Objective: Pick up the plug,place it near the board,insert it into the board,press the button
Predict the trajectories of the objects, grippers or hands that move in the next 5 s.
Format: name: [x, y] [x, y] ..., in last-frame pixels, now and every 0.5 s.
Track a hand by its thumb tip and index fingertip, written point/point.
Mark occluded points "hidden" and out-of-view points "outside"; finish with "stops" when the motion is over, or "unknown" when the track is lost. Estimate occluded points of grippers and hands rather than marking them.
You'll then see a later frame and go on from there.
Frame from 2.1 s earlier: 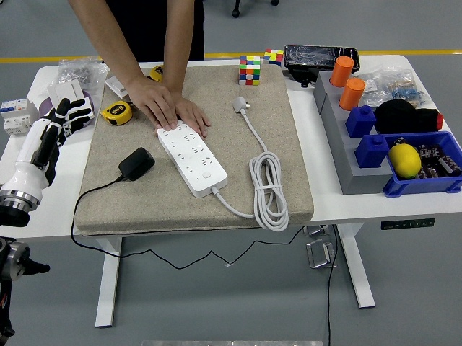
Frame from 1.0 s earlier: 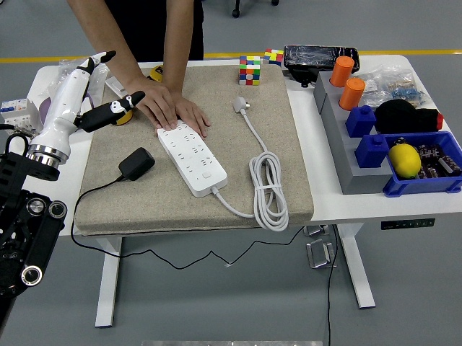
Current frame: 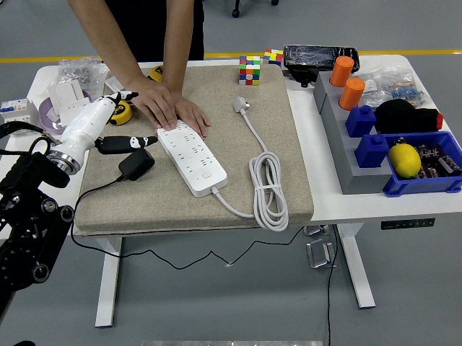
black power adapter plug: [136, 164] [136, 164] [136, 164] [136, 164] [136, 164] [136, 164] [137, 164] [137, 165] [137, 160] [147, 150] [168, 144]
white and black robot hand: [157, 139]/[137, 94] [161, 158]/[142, 121] [158, 164]/[137, 136] [155, 166]/[134, 139] [150, 173]/[131, 149] [148, 173]/[131, 153] [147, 177]/[131, 157] [145, 178]/[128, 158] [145, 172]/[128, 154] [155, 163]/[139, 144] [175, 159]/[160, 137]

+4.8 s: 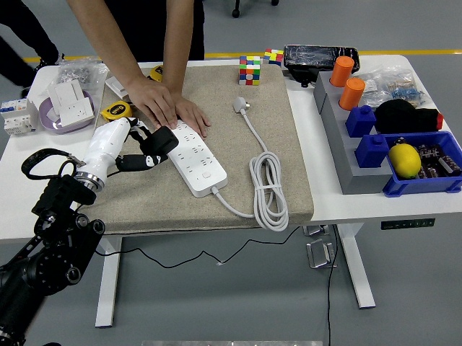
black power adapter plug: [160, 143] [180, 147] [178, 150] [173, 150] [171, 152] [169, 154] [169, 157] [170, 157] [170, 159] stops
white and black robot hand: [167, 157]/[151, 136] [186, 162]/[173, 139] [184, 164]/[171, 142] [178, 164]/[165, 142] [176, 167]/[163, 144] [174, 167]/[161, 146] [174, 172]/[161, 149] [175, 172]/[162, 149] [175, 172]/[163, 149] [178, 169]/[167, 136] [183, 165]/[169, 132]

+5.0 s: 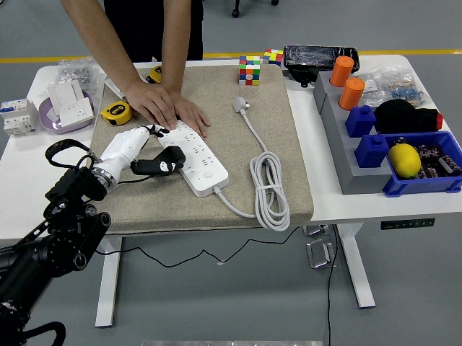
white and black robot hand: [183, 165]/[169, 132] [161, 107]/[145, 90] [148, 112]/[149, 109] [165, 141]/[163, 135] [181, 158]/[176, 149] [199, 159]/[190, 147] [213, 159]/[204, 144] [219, 156]/[208, 137] [206, 142]/[189, 113] [189, 168]/[167, 140] [198, 177]/[173, 147]

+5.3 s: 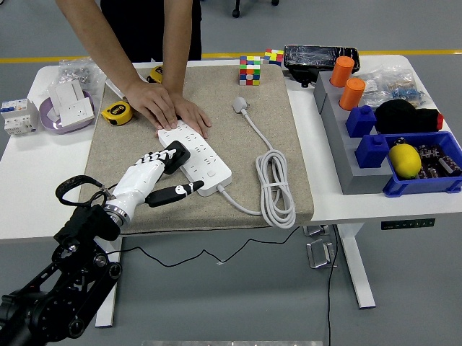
white and black robot hand: [203, 183]/[176, 151] [212, 182]/[189, 147] [216, 182]/[195, 147] [218, 177]/[198, 139] [229, 170]/[211, 125] [232, 178]/[229, 141] [214, 195]/[227, 177] [204, 196]/[215, 176] stops

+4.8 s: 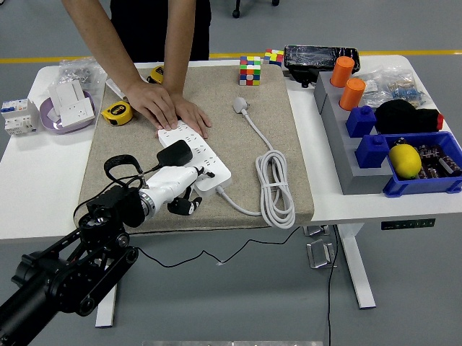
white and black robot hand: [201, 199]/[214, 176] [202, 180]/[211, 158] [207, 141]/[207, 120] [191, 123]/[176, 89] [212, 147]/[192, 94] [207, 163]/[208, 126] [202, 177]/[214, 157] [200, 188]/[212, 168] [197, 191]/[209, 171] stops

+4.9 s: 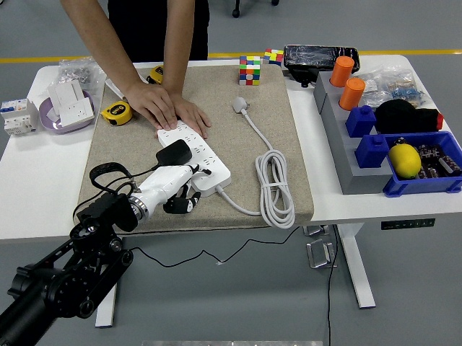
white and black robot hand: [199, 194]/[210, 173] [199, 195]/[210, 174] [197, 193]/[209, 171] [198, 164]/[209, 143] [192, 132]/[198, 121] [191, 117]/[188, 97] [188, 102]/[167, 75] [191, 146]/[179, 107] [191, 170]/[182, 128] [189, 172]/[179, 136] [186, 171]/[177, 141]

